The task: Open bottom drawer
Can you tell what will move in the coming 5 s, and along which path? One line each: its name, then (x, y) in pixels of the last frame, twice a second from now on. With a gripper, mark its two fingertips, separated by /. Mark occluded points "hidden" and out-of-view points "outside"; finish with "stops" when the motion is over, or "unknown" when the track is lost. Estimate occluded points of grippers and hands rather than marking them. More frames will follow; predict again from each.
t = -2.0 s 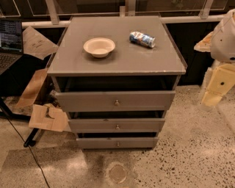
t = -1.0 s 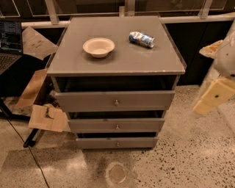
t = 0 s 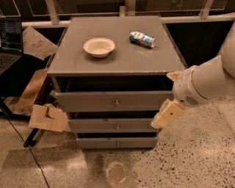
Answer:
robot gripper with yellow fingers: (167, 75)/(153, 126) (167, 79)/(151, 130) (166, 90)/(147, 138) (162, 101)/(142, 142) (157, 110)/(141, 141) (151, 118)/(142, 136) (145, 126)/(143, 131) (145, 127)/(144, 131) (145, 129)/(144, 131) (148, 136)/(147, 138) (149, 142)/(149, 144)

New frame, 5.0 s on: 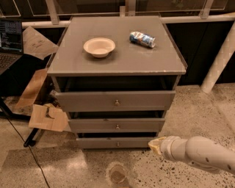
robot gripper with yellow fingers: (149, 142)/(149, 144) (149, 151)/(149, 153) (148, 156)/(148, 158) (148, 155)/(148, 156) (146, 152)/(146, 153) (143, 149)/(143, 150) (142, 146)/(142, 147) (142, 145)/(142, 146) (143, 143)/(142, 145) (143, 143)/(142, 144) (142, 141)/(141, 142)

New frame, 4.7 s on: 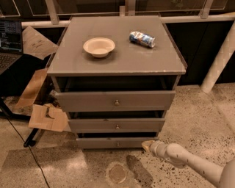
robot gripper with yellow fingers: (143, 143)/(142, 144) (141, 140)/(141, 141) (141, 139)/(140, 140) (141, 138)/(141, 139) (140, 134)/(140, 135) (140, 134)/(139, 136) (139, 135)/(139, 136) (139, 135)/(139, 137) (139, 136)/(139, 137) (139, 137)/(139, 139) (139, 140)/(139, 141)

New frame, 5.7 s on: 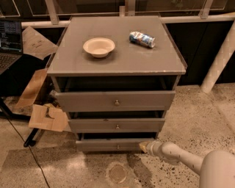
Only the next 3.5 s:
robot gripper with yellow fingers: (140, 144)/(140, 145) (141, 142)/(141, 143) (142, 139)/(142, 141) (142, 137)/(142, 138) (140, 135)/(140, 136) (142, 136)/(141, 137) (151, 139)/(151, 141) (160, 142)/(159, 144)

